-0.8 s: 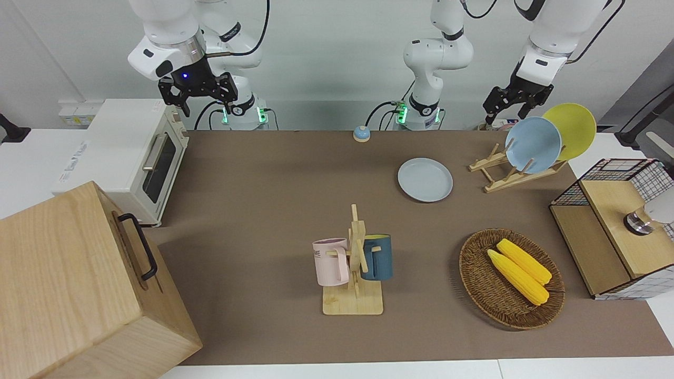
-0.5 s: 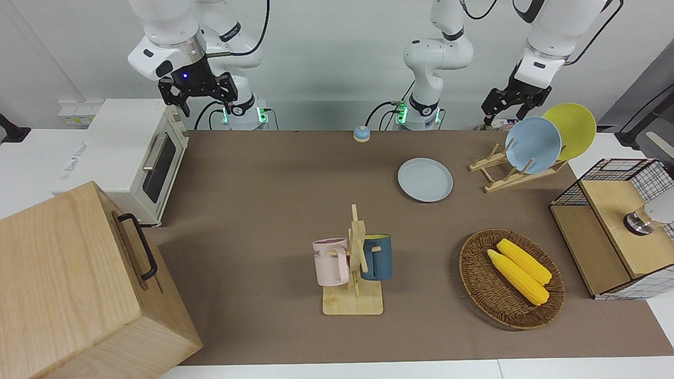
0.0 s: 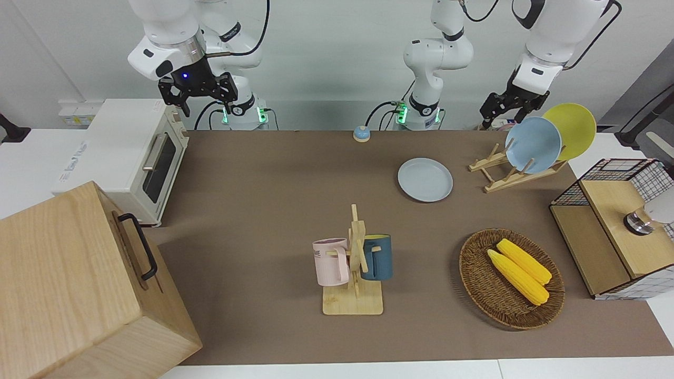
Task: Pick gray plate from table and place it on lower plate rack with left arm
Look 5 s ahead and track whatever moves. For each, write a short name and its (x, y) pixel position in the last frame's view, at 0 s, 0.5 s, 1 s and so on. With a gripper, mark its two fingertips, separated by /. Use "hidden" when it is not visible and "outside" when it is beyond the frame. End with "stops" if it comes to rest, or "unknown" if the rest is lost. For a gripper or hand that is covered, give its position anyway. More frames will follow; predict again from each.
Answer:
gray plate: (425, 180) (425, 180) (425, 180) (425, 180) (426, 181) (426, 183) (445, 180) (476, 164) (503, 152) (508, 153) (502, 160)
robot's left gripper: (486, 126)/(516, 121) (472, 146)/(501, 141) (454, 166)/(479, 161) (444, 176)/(468, 171) (440, 180)/(462, 175) (447, 180)/(452, 178) (464, 175)/(465, 174) (501, 145)/(501, 144) (530, 124)/(531, 124) (526, 130)/(527, 129) (518, 137)/(523, 133)

